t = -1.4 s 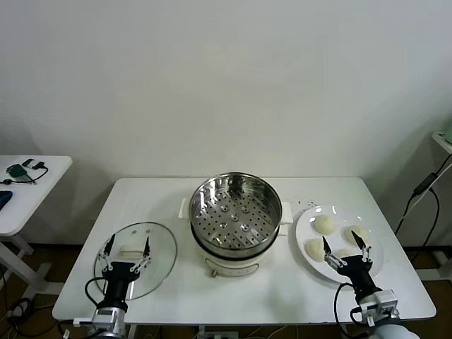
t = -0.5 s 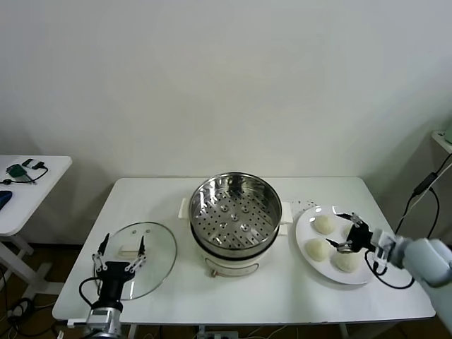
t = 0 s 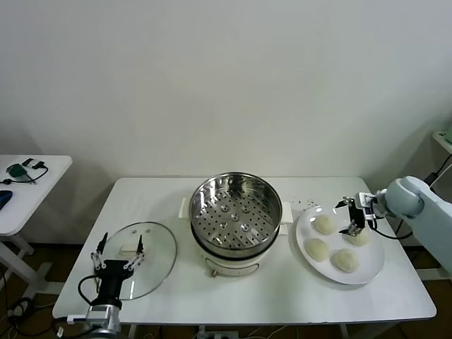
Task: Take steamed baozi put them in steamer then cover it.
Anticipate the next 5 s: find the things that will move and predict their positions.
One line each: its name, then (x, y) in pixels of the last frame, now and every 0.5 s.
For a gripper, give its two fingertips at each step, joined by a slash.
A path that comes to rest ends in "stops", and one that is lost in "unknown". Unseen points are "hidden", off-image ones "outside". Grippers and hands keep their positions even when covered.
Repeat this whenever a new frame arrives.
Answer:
white baozi: (325, 225) (325, 225) (325, 225) (321, 216) (316, 201) (292, 170) (253, 172) (236, 191) (235, 198) (236, 200) (236, 201)
robot's left gripper: (107, 233)/(140, 235) (104, 232)/(137, 234) (100, 233)/(134, 235) (99, 234)/(132, 236) (97, 237)/(131, 238) (101, 241)/(134, 243) (102, 244)/(136, 247) (99, 244)/(133, 247) (98, 247)/(132, 250) (98, 249)/(132, 252) (98, 245)/(133, 247)
robot's right gripper: (338, 212)/(342, 236) (331, 214)/(337, 237) (327, 216)/(333, 237) (326, 218)/(332, 235) (317, 196)/(326, 213) (279, 155)/(294, 169) (235, 172)/(256, 178) (225, 195)/(246, 196) (223, 202)/(248, 203) (228, 190)/(254, 192) (269, 173)/(290, 193)

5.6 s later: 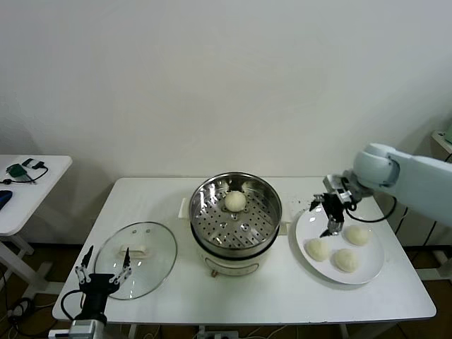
white baozi: (317, 249) (317, 249) (317, 249) (317, 249) (317, 224) (288, 176) (242, 176) (222, 202) (216, 217) stops
robot's left gripper: (92, 246)/(127, 248) (91, 249)/(126, 250) (88, 251)/(123, 252) (87, 254)/(122, 254) (89, 253)/(124, 254) (97, 253)/(132, 255) (97, 255)/(132, 257) (94, 256)/(129, 258) stops
robot's right gripper: (317, 223)/(326, 249) (326, 241)/(332, 266) (318, 241)/(323, 265) (318, 243)/(322, 263) (317, 211)/(320, 230) (284, 161)/(285, 181) (237, 171)/(237, 192) (222, 200)/(223, 221) (217, 210)/(218, 233) (230, 191)/(232, 216) (286, 185)/(293, 211)

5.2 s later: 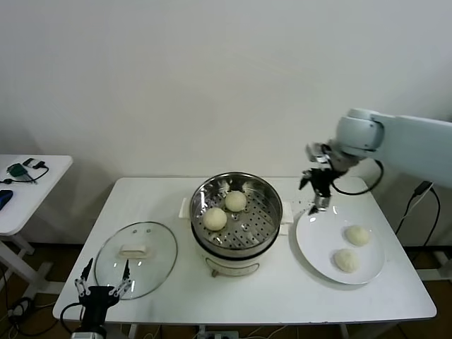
white baozi: (346, 260) (346, 260) (346, 260) (345, 250) (343, 233) (318, 194) (275, 187) (250, 216) (244, 232) (241, 237) (241, 237)
robot's left gripper: (92, 259)/(127, 260) (94, 261)/(129, 262) (93, 265)/(128, 265) (91, 265)/(126, 265) (90, 263)/(125, 264) (91, 266)/(126, 266) (86, 270)/(122, 269) (85, 272)/(121, 271) (82, 276)/(117, 274) (82, 276)/(118, 275) (86, 271)/(121, 270)
robot's right gripper: (313, 198)/(321, 224) (347, 236)/(355, 262) (351, 248)/(358, 274) (345, 253)/(352, 275) (344, 239)/(353, 258) (308, 176)/(327, 190) (254, 187)/(278, 190) (238, 224)/(261, 223) (230, 240)/(258, 237) (237, 213)/(266, 215) (284, 177)/(308, 195)

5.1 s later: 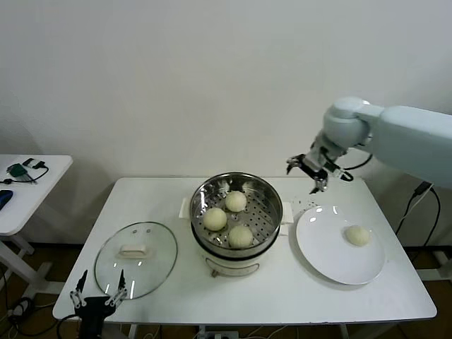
white baozi: (357, 235) (357, 235) (357, 235) (357, 235) (357, 235) (349, 219) (316, 184) (285, 179) (263, 199) (255, 212) (254, 216)
robot's left gripper: (86, 270)/(122, 269) (88, 268)/(124, 267) (84, 271)/(120, 270) (83, 273)/(119, 271) (84, 273)/(120, 271) (87, 271)/(123, 270) (94, 268)/(129, 268) (99, 264)/(135, 264) stops
robot's right gripper: (297, 177)/(318, 198) (345, 204)/(357, 229) (366, 219)/(376, 243) (360, 226)/(369, 249) (358, 228)/(365, 248) (355, 219)/(360, 238) (315, 170)/(319, 189) (278, 172)/(282, 193) (261, 193)/(265, 213) (256, 204)/(260, 226) (258, 194)/(262, 219)

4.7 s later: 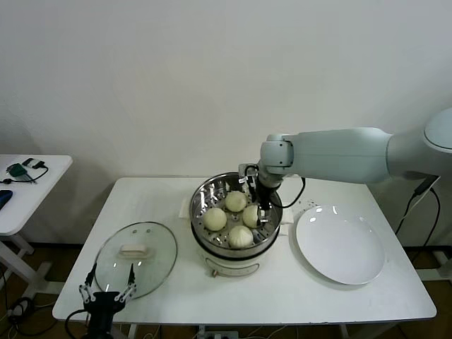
glass lid with white handle: (136, 261) (136, 261) (136, 261) (136, 261) (136, 261) (136, 261) (136, 261) (136, 261) (135, 260) (131, 257) (123, 251)
robot's left gripper: (96, 264)/(132, 264) (97, 261)/(132, 261) (98, 253)/(133, 254) (97, 239)/(133, 242) (96, 222)/(125, 236) (125, 235)/(130, 255) (132, 241)/(133, 260) (134, 233)/(134, 251) (134, 225)/(134, 240) (132, 229)/(132, 234) (123, 226)/(124, 228)
robot's right gripper: (256, 202)/(260, 227) (260, 183)/(263, 208) (262, 156)/(257, 182) (284, 150)/(269, 172) (314, 166)/(292, 180) (339, 189)/(315, 199) (350, 198)/(325, 207) (353, 203)/(327, 211) stops

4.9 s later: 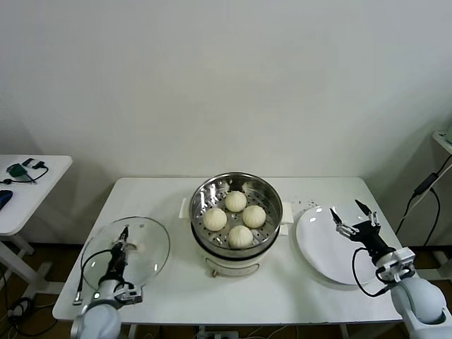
glass lid with white handle: (126, 255) (111, 237) (136, 213) (186, 199) (220, 202) (227, 205) (234, 208) stops
robot's left gripper: (127, 227)/(127, 229) (104, 212)/(105, 213) (124, 183)/(125, 185) (181, 167)/(182, 169) (226, 172)/(226, 174) (240, 179)/(240, 181) (234, 178)/(235, 180) (235, 179)/(235, 181) (234, 180)/(235, 182) (235, 180)/(236, 186) (226, 177)/(230, 196)

